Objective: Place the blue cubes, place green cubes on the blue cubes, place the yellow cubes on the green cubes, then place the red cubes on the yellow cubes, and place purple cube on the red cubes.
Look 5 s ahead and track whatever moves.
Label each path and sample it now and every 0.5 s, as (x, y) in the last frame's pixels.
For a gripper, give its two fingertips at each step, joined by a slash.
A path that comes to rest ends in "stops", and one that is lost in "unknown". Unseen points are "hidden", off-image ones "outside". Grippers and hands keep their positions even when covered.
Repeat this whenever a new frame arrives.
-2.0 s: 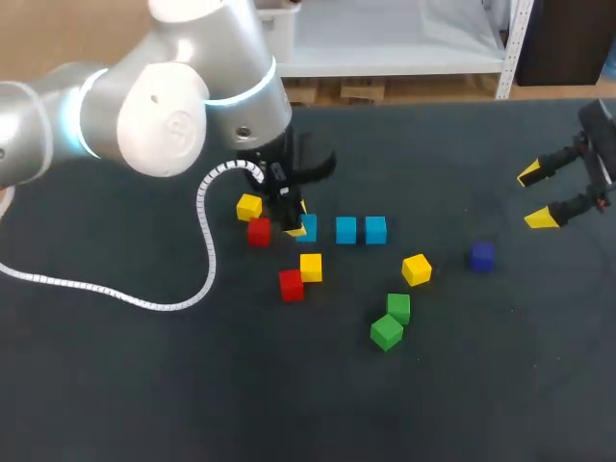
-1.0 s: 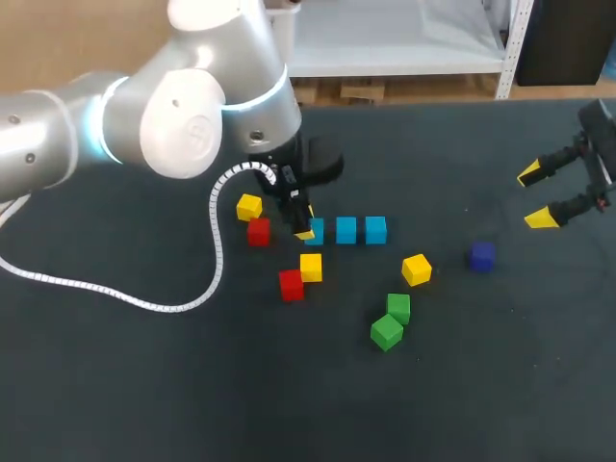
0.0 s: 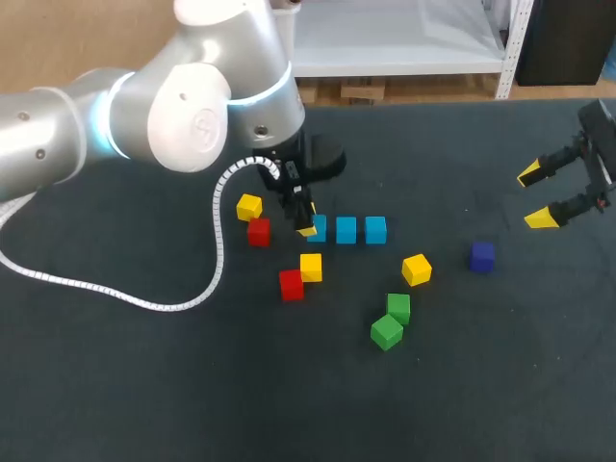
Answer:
robot's left gripper: (310, 217)/(310, 230) (308, 219)/(308, 233) (308, 221)/(308, 234) (305, 220)/(305, 234) (309, 221)/(309, 234) (309, 220)/(309, 236) (311, 219)/(311, 235) (306, 193)/(302, 233) (240, 179)/(232, 220) (183, 175)/(174, 215) (163, 165)/(153, 205)

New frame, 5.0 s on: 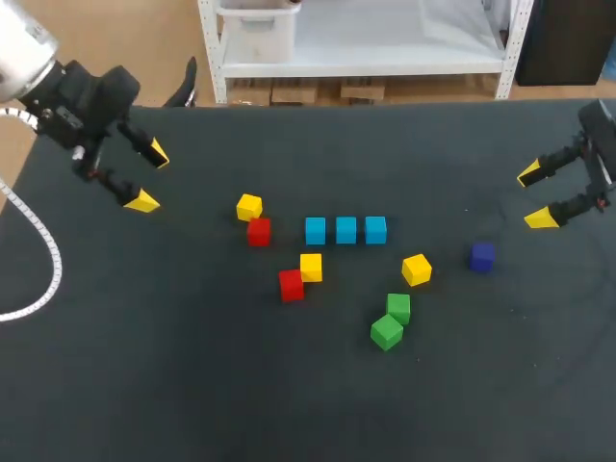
robot's right gripper: (528, 221)/(522, 183) (525, 219)/(514, 179) (484, 225)/(451, 185) (476, 241)/(423, 209) (449, 270)/(388, 257) (430, 287)/(374, 297) (423, 307)/(364, 308) (422, 303)/(361, 300) (423, 306)/(369, 303) (415, 309)/(378, 306) (403, 311)/(381, 309)

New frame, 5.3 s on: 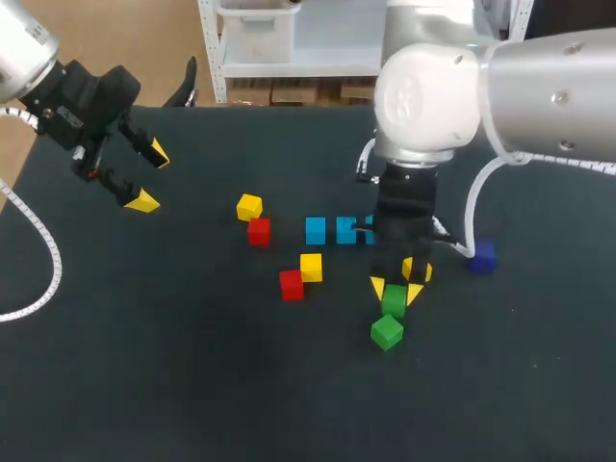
green cube: (394, 301) (372, 263) (361, 228) (367, 218) stops
robot's right gripper: (404, 304)/(382, 301) (380, 270)/(363, 259) (365, 236)/(357, 222) (370, 225)/(370, 211) (362, 230)/(363, 214) (364, 222)/(365, 207) stops

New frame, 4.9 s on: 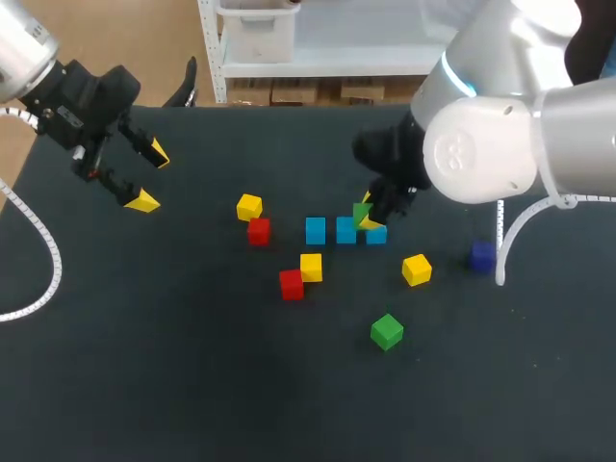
robot's left gripper: (163, 165)/(154, 205) (163, 165)/(154, 205) (163, 165)/(154, 205) (163, 165)/(154, 205) (163, 165)/(154, 205) (163, 165)/(154, 205) (163, 165)/(154, 205) (163, 165)/(154, 205) (163, 165)/(154, 205) (215, 192)/(187, 239) (297, 234)/(257, 281)
robot's right gripper: (367, 225)/(367, 211) (367, 226)/(367, 212) (366, 225)/(366, 211) (366, 226)/(366, 211) (363, 233)/(365, 197) (420, 222)/(418, 183) (490, 242)/(483, 200) (534, 246)/(519, 202) (541, 248)/(523, 205) stops

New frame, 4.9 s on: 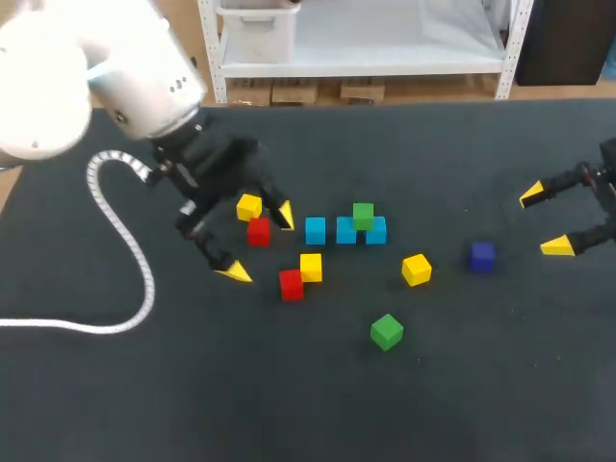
green cube: (387, 332) (387, 332) (387, 332) (387, 332) (387, 332) (387, 332) (376, 319) (328, 262) (287, 212) (300, 199) (327, 201)
robot's left gripper: (286, 228)/(246, 275) (325, 271)/(281, 319) (375, 284)/(336, 329) (402, 301)/(362, 340) (406, 311)/(365, 348) (397, 320)/(375, 339) (394, 318)/(380, 331) (342, 254)/(335, 268) (287, 203)/(285, 219) (296, 185)/(297, 201) (327, 191)/(328, 205)

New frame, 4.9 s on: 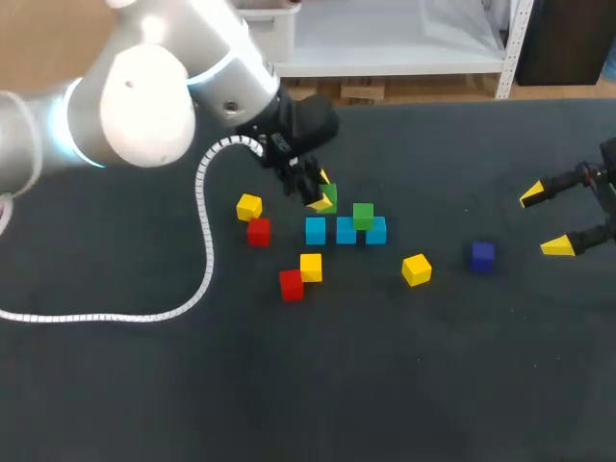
green cube: (326, 199) (331, 210) (332, 214) stops
robot's left gripper: (324, 188)/(324, 203) (330, 201)/(331, 215) (330, 205)/(331, 219) (331, 209)/(332, 222) (332, 208)/(333, 222) (330, 208)/(331, 222) (330, 208)/(331, 221) (330, 208)/(331, 221) (329, 206)/(330, 224) (325, 189)/(326, 227) (291, 175)/(291, 215)

